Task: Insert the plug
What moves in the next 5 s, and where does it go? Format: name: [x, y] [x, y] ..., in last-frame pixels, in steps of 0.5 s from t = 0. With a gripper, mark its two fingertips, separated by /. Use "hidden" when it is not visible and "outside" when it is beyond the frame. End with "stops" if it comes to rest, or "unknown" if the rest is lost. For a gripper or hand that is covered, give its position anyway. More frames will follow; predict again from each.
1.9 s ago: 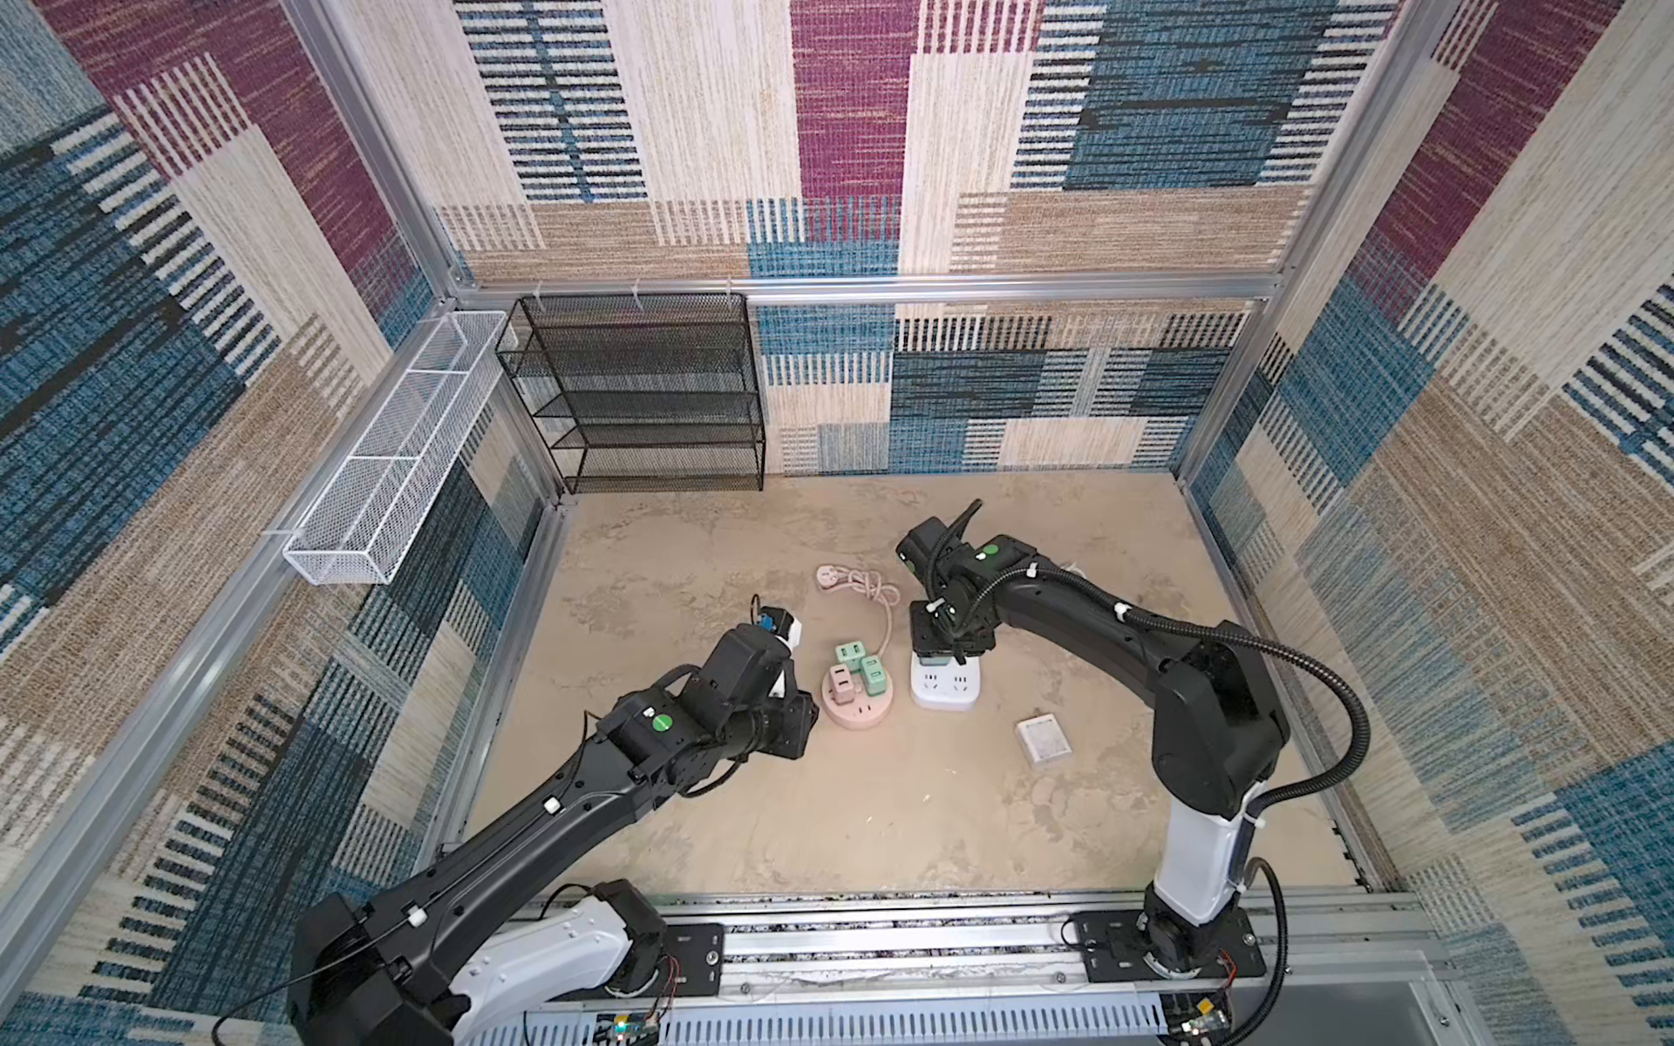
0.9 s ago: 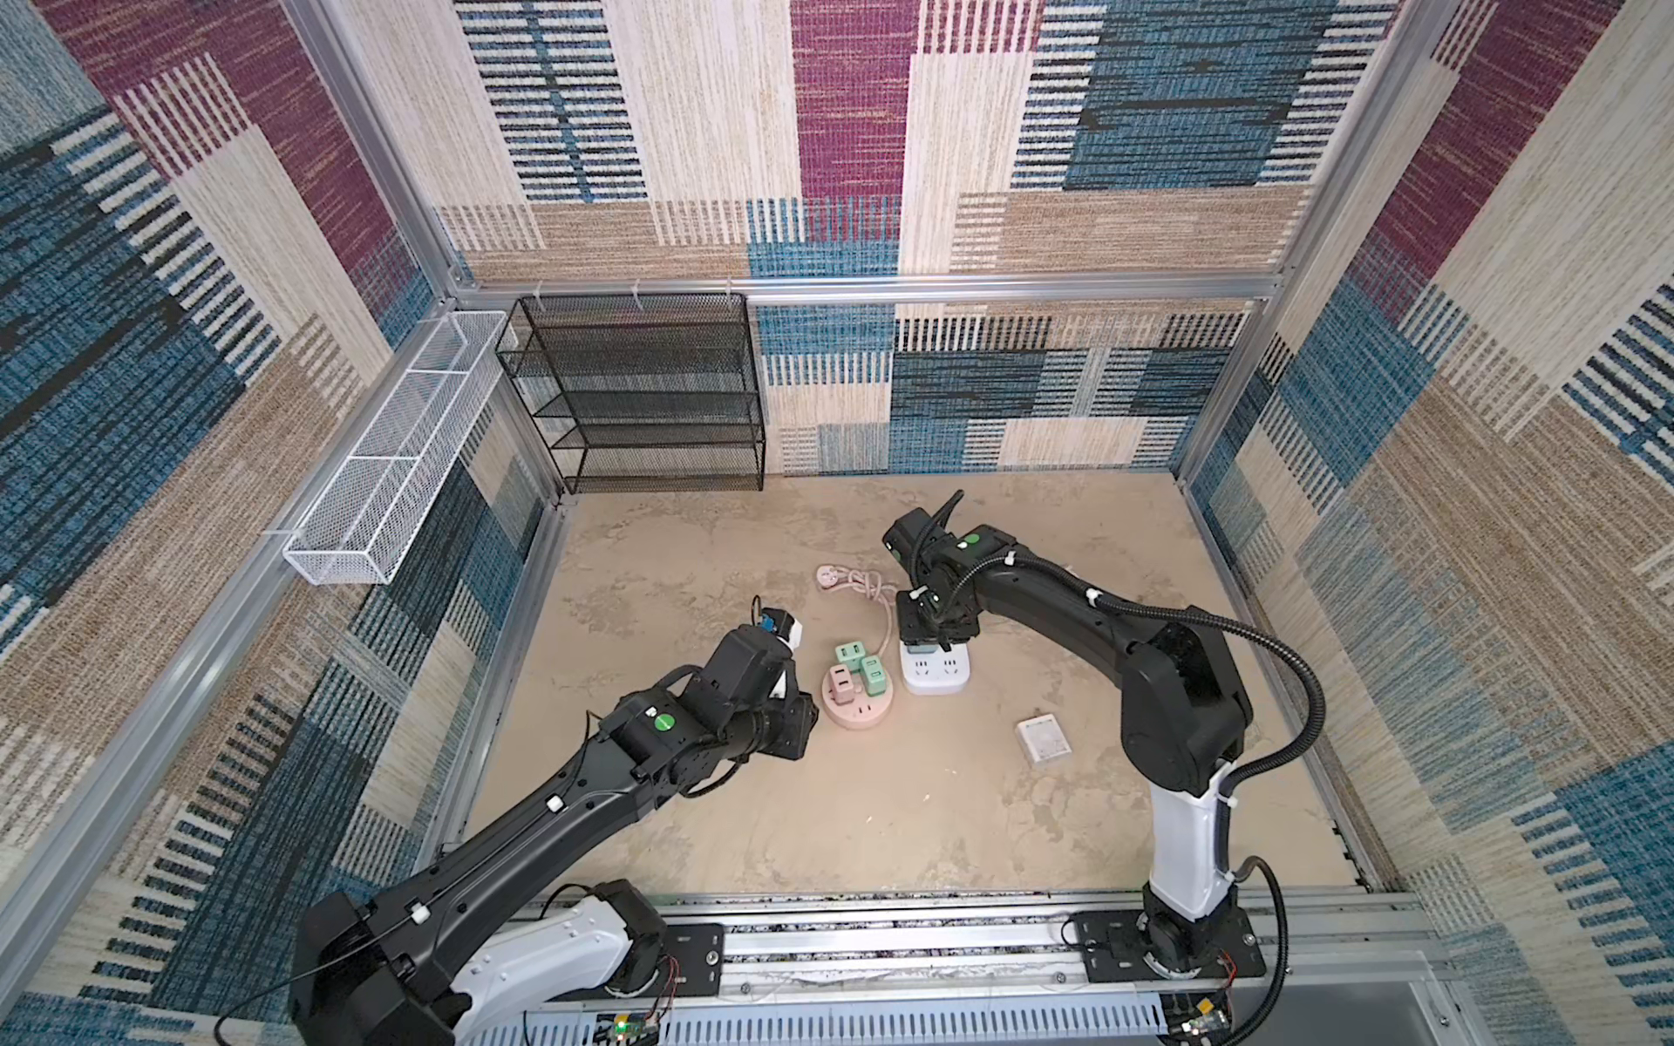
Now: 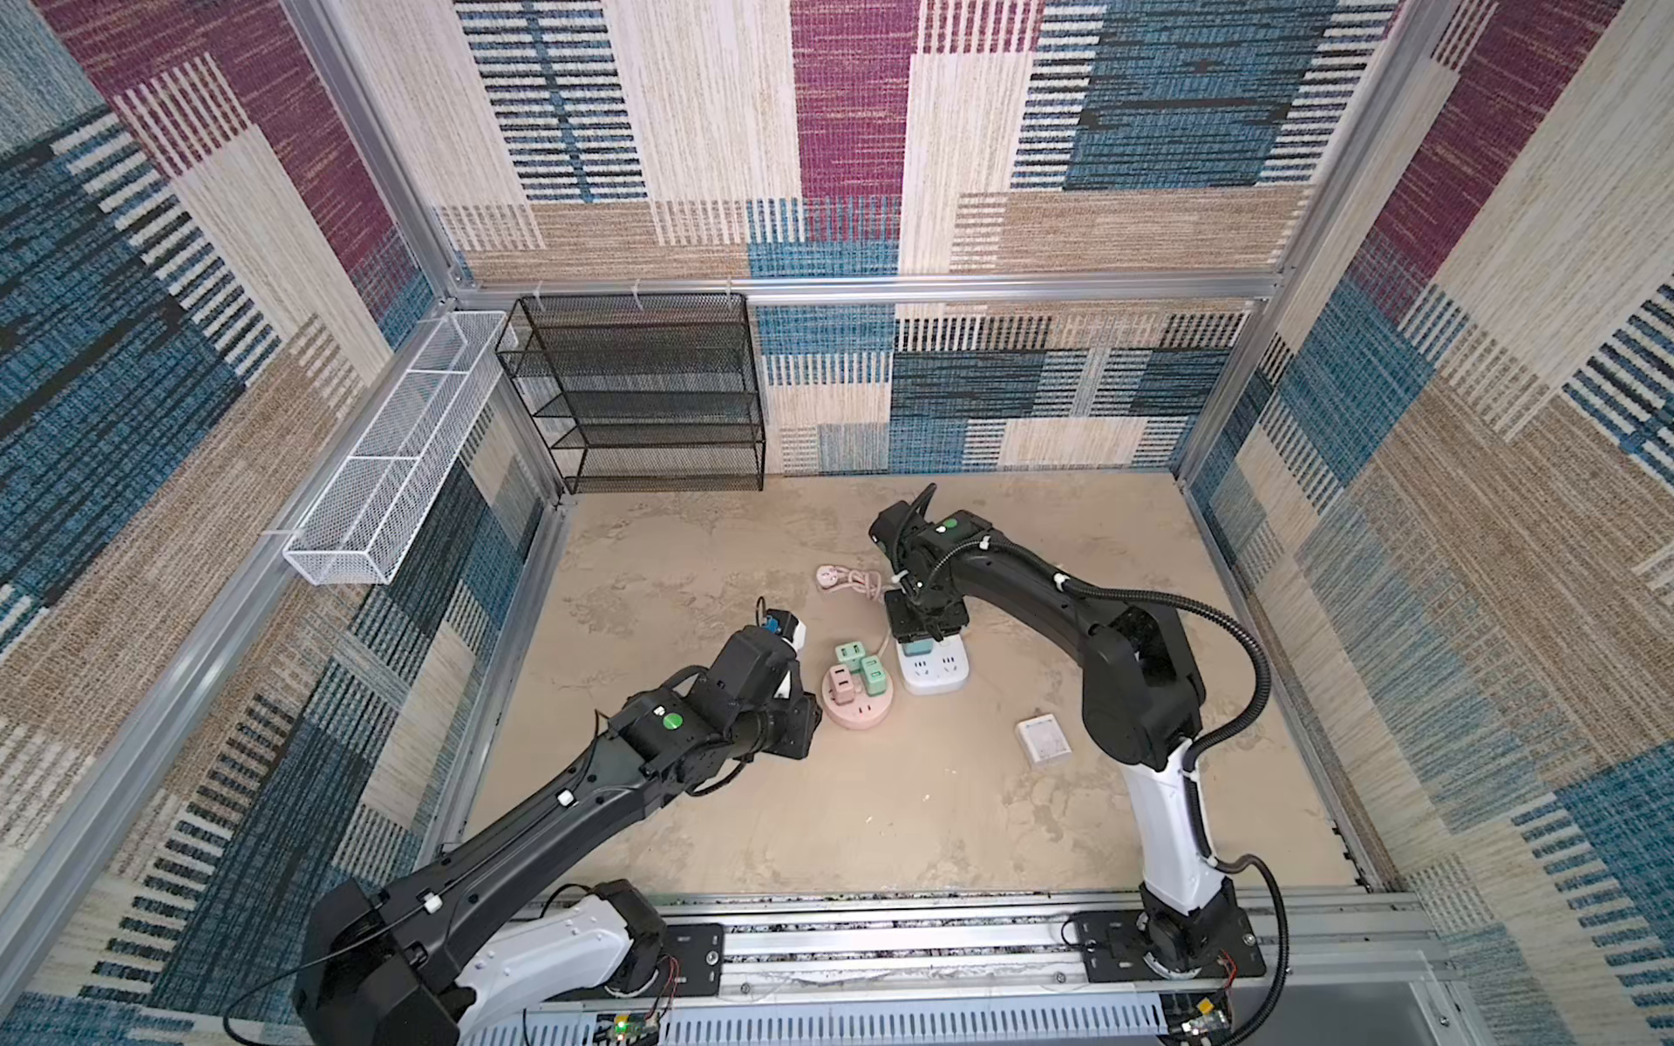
white charger plug: [1044, 737] [1044, 737] [1044, 737] [1044, 737] [1044, 737] [1044, 737] [1044, 737] hidden hidden hidden [984, 695]
robot's left gripper: [793, 710]/[821, 715] [795, 711]/[823, 716] [794, 709]/[823, 714] [800, 705]/[829, 711] [805, 698]/[834, 703] [805, 705]/[834, 709] [808, 714]/[837, 716] [809, 714]/[837, 716] [813, 713]/[841, 715] [816, 703]/[844, 705] [822, 698]/[851, 701]
robot's right gripper: [906, 647]/[933, 642] [908, 648]/[934, 643] [909, 644]/[936, 640] [904, 655]/[950, 648] [935, 633]/[986, 627] [982, 687]/[1038, 682] [1000, 734]/[1062, 734] [1009, 745]/[1066, 747] [1001, 747]/[1046, 749] [989, 714]/[1026, 715] [961, 714]/[997, 702]

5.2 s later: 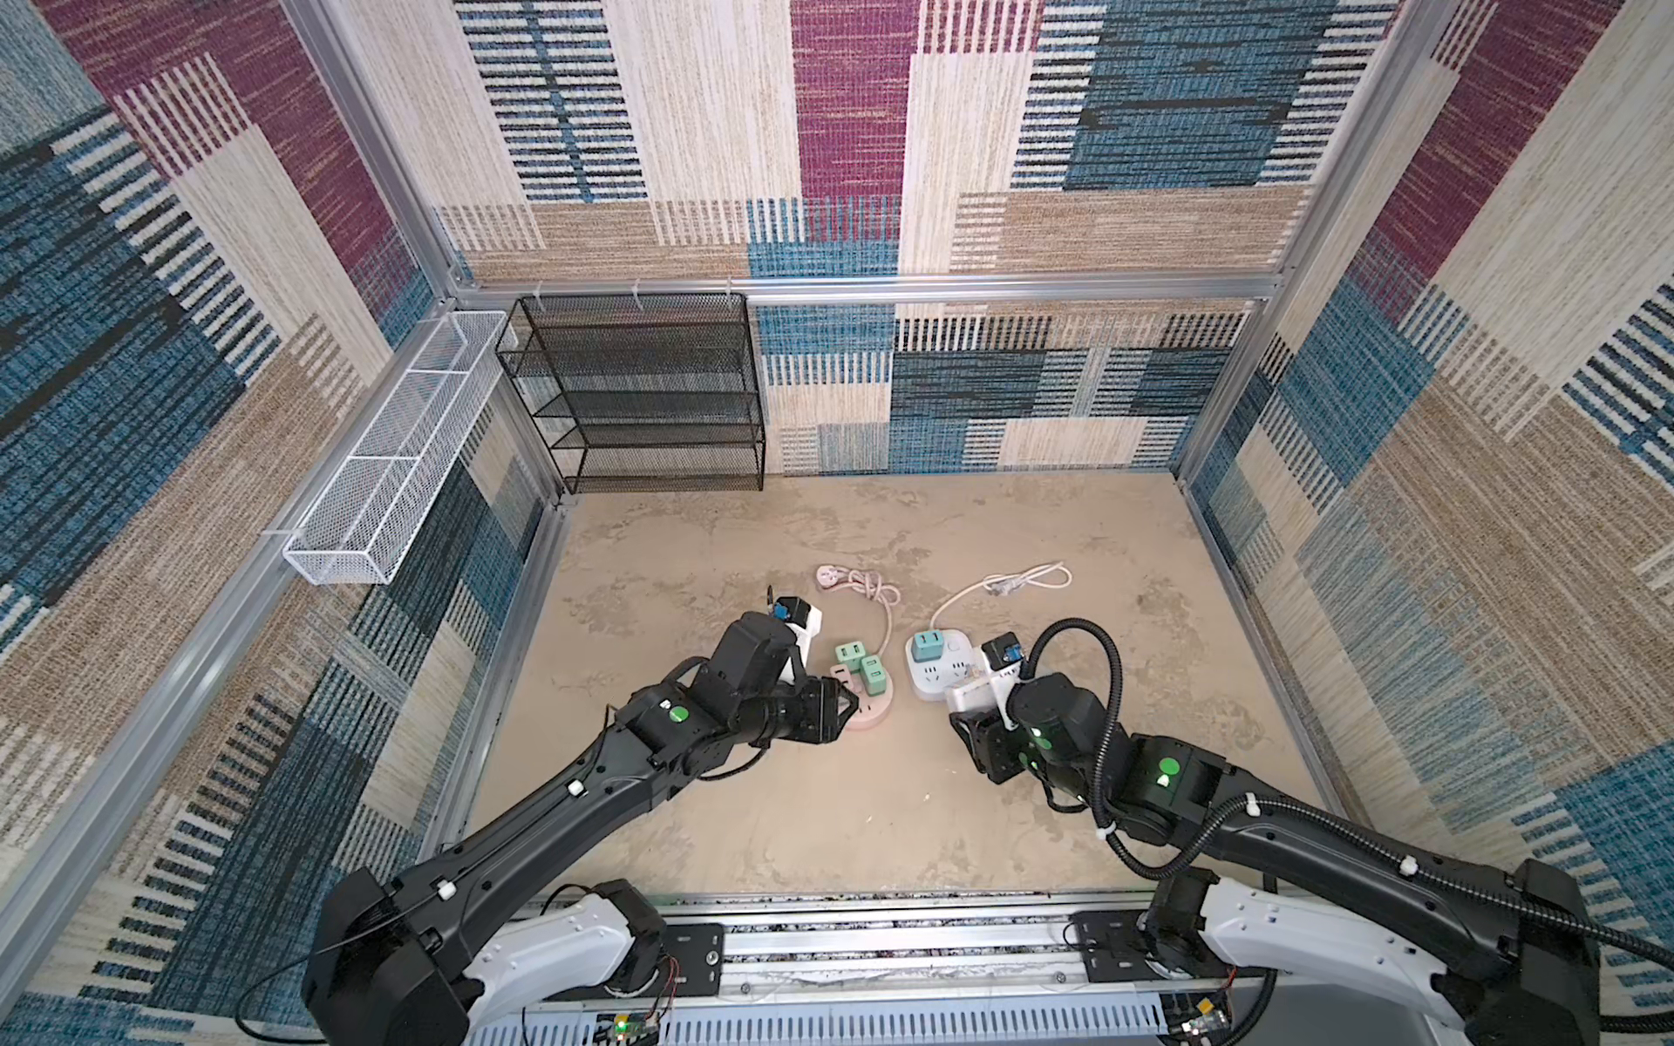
white charger plug: [970, 698] [932, 706] [913, 706] [915, 706] [911, 706] [887, 697] [850, 681] [827, 630] [884, 586] [918, 594] [922, 594]
robot's left gripper: [825, 701]/[858, 704] [842, 707]/[871, 713] [870, 714]/[895, 718] [887, 709]/[907, 709] [888, 707]/[908, 706] [893, 707]/[905, 706] [844, 693]/[858, 688] [813, 636]/[818, 626] [873, 591]/[869, 582] [910, 602]/[906, 592] [914, 601]/[910, 591]
robot's right gripper: [952, 719]/[986, 702] [912, 730]/[941, 702] [898, 730]/[926, 699] [896, 735]/[922, 702] [894, 737]/[920, 704] [890, 734]/[915, 701] [888, 705]/[937, 662] [909, 617]/[940, 618] [923, 614]/[934, 623] [934, 585]/[943, 597] [921, 586]/[929, 596]

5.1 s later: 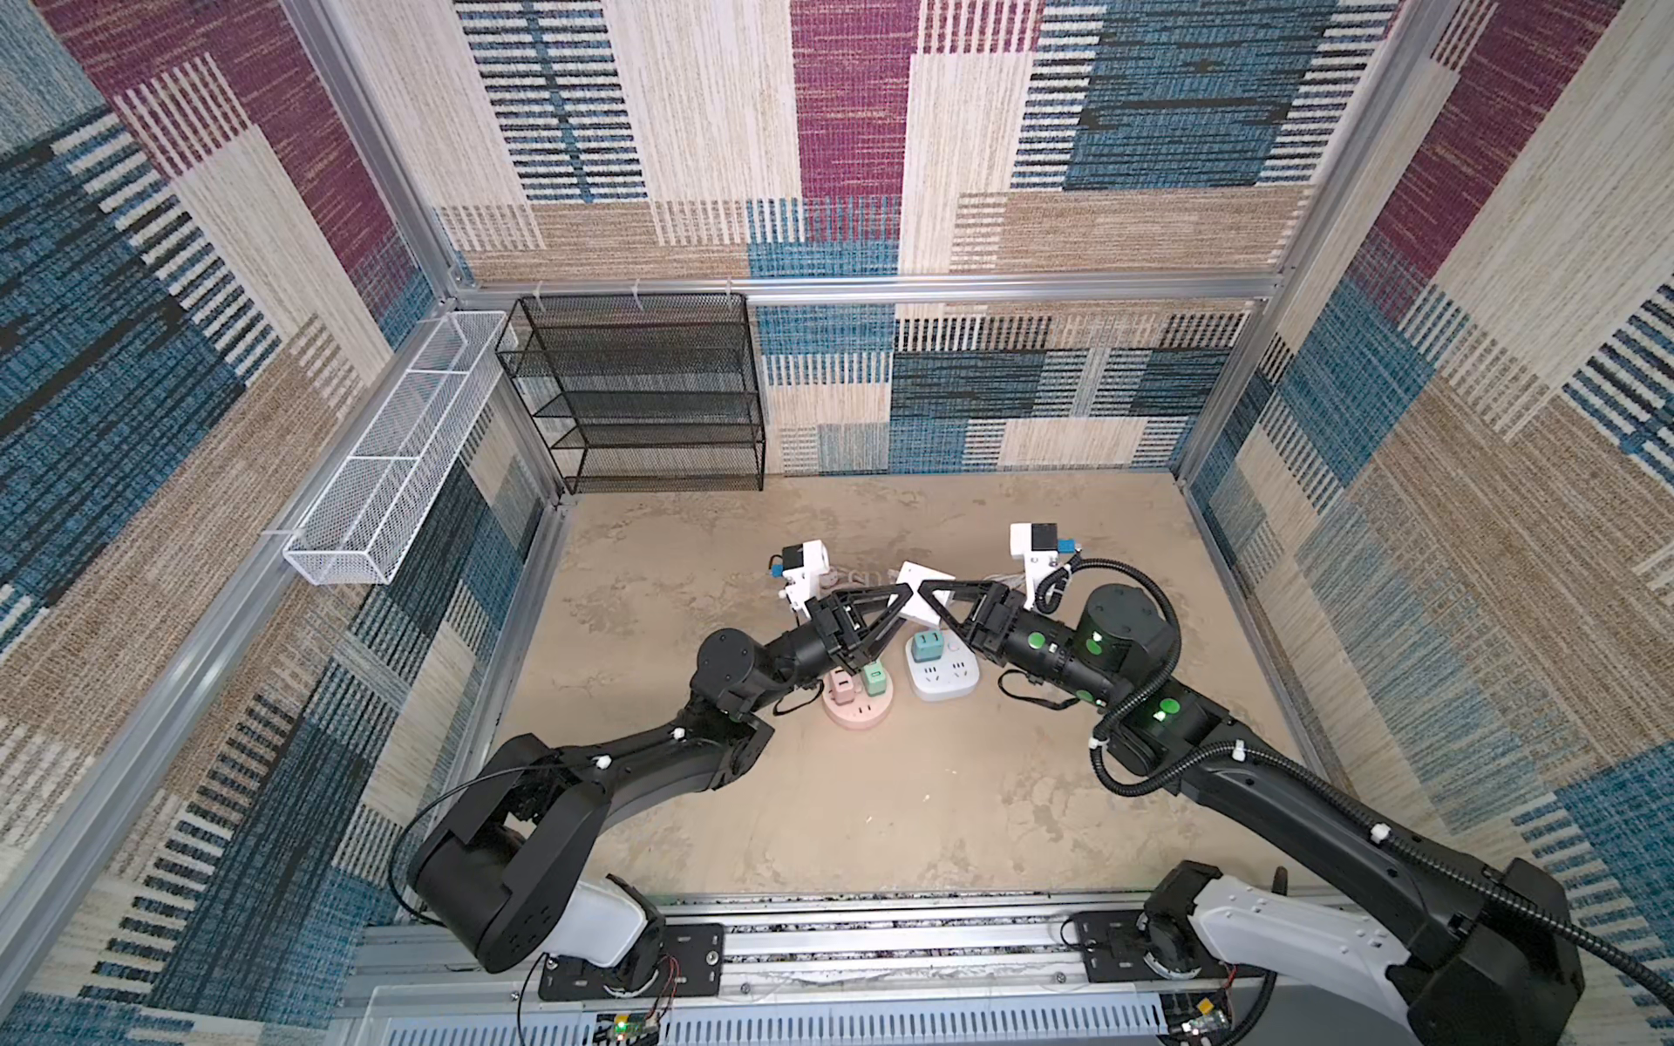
white charger plug: [923, 594] [921, 586] [944, 584] [970, 582] [943, 607] [937, 622] [964, 634] [974, 651] stops
robot's left gripper: [914, 601]/[910, 592] [912, 598]/[909, 588] [856, 616]/[877, 600] [768, 647]/[829, 642] [760, 664]/[821, 664] [756, 670]/[816, 671] [753, 682]/[812, 682] stops
robot's right gripper: [920, 588]/[927, 596] [921, 579]/[926, 586] [951, 571]/[960, 577] [973, 575]/[987, 579] [921, 605]/[928, 601] [926, 592]/[942, 593] [964, 633]/[986, 633] [960, 645]/[981, 644] stops

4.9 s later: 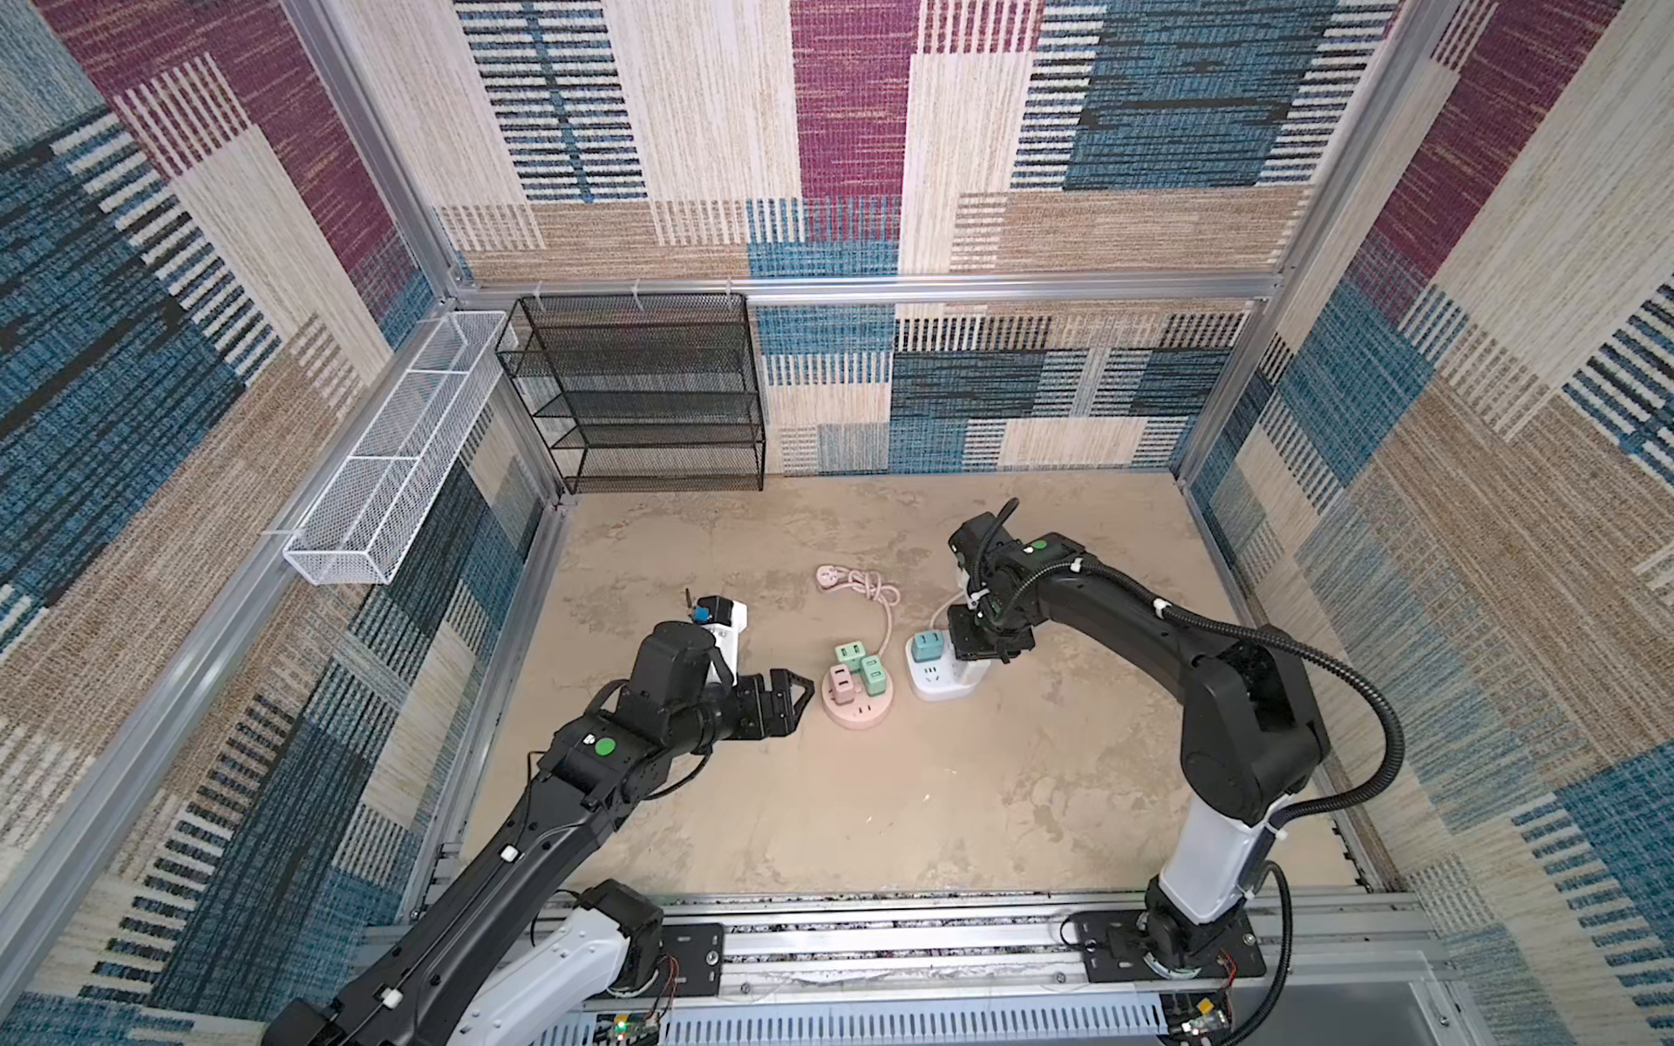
robot's left gripper: [756, 691]/[812, 687] [757, 692]/[812, 689] [757, 692]/[812, 687] [756, 692]/[810, 687] [757, 693]/[810, 687] [757, 692]/[810, 685] [756, 691]/[809, 685] [755, 689]/[809, 682] [751, 675]/[808, 660] [724, 624]/[796, 623] [598, 632]/[671, 607]
robot's right gripper: [958, 656]/[979, 654] [954, 655]/[975, 653] [956, 654]/[977, 652] [953, 664]/[974, 661] [950, 668]/[971, 665] [946, 674]/[968, 671] [933, 678]/[966, 675] [936, 652]/[979, 650] [963, 595]/[1022, 594] [977, 610]/[1043, 609] [980, 610]/[1046, 608]

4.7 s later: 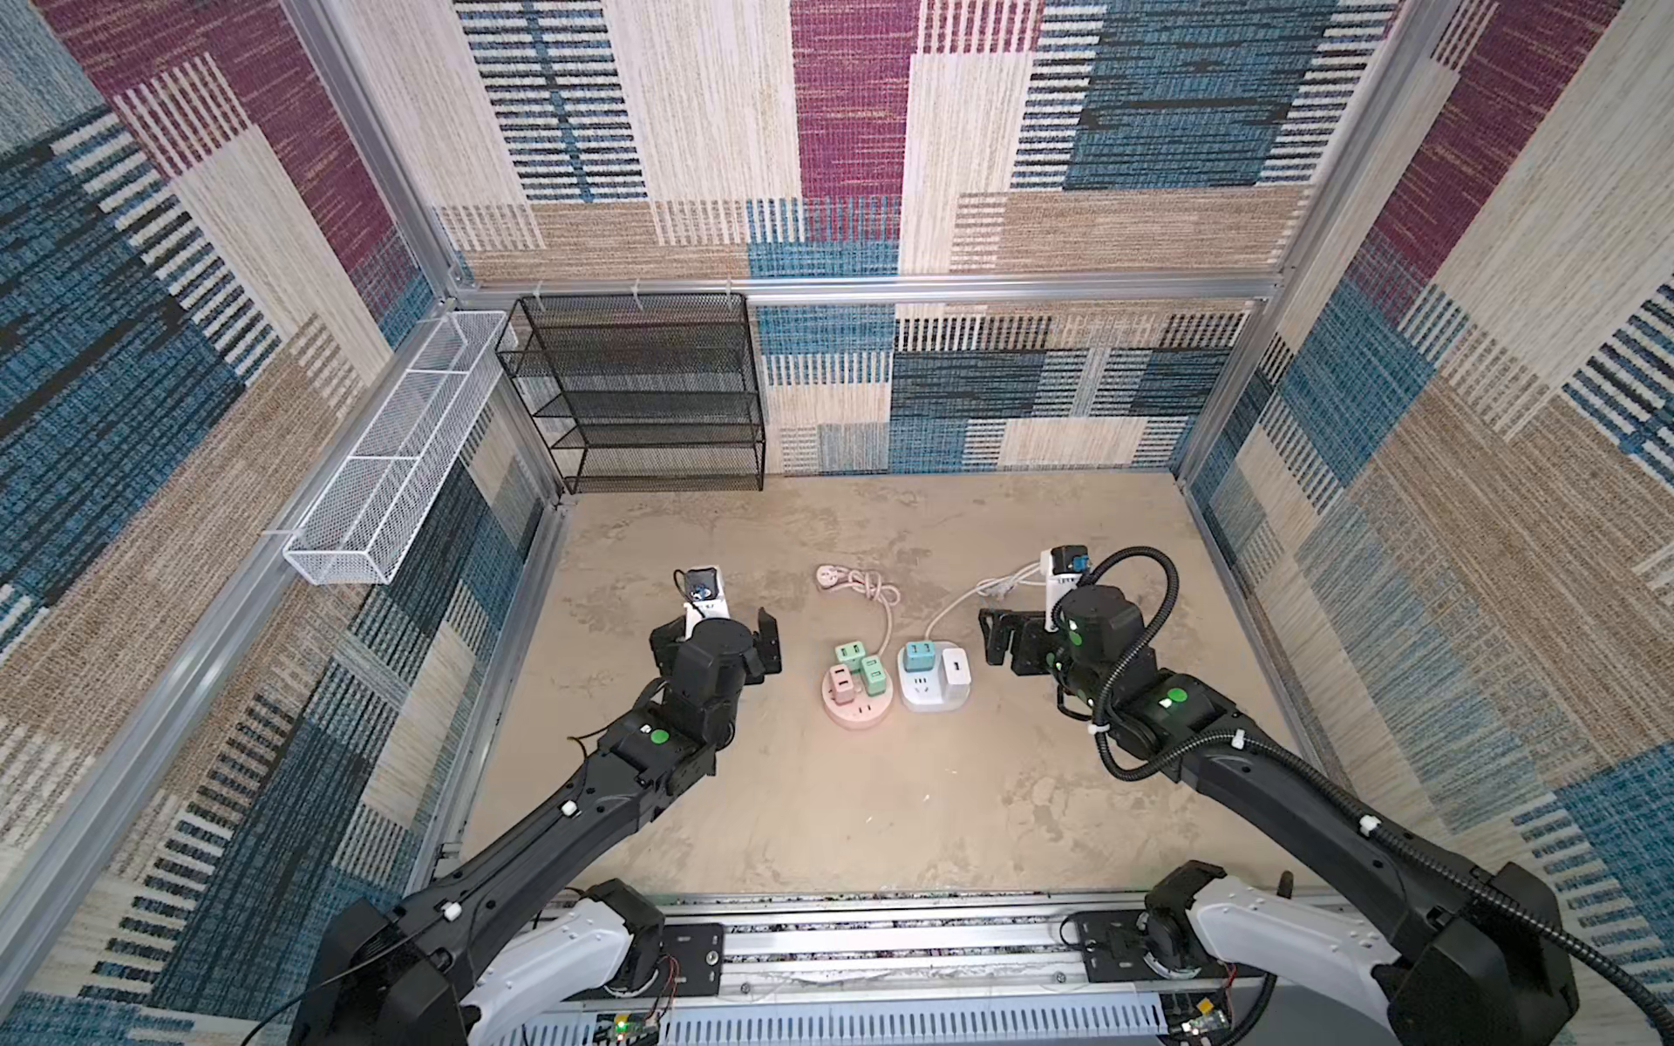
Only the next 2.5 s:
robot's left gripper: [685, 620]/[759, 612] [567, 653]/[639, 625] [594, 654]/[661, 636] [622, 635]/[688, 626] stops
robot's right gripper: [981, 614]/[1048, 613] [981, 610]/[1047, 607] [986, 598]/[1055, 587] [1063, 583]/[1136, 586] [1090, 613]/[1159, 621] [1082, 605]/[1150, 609]

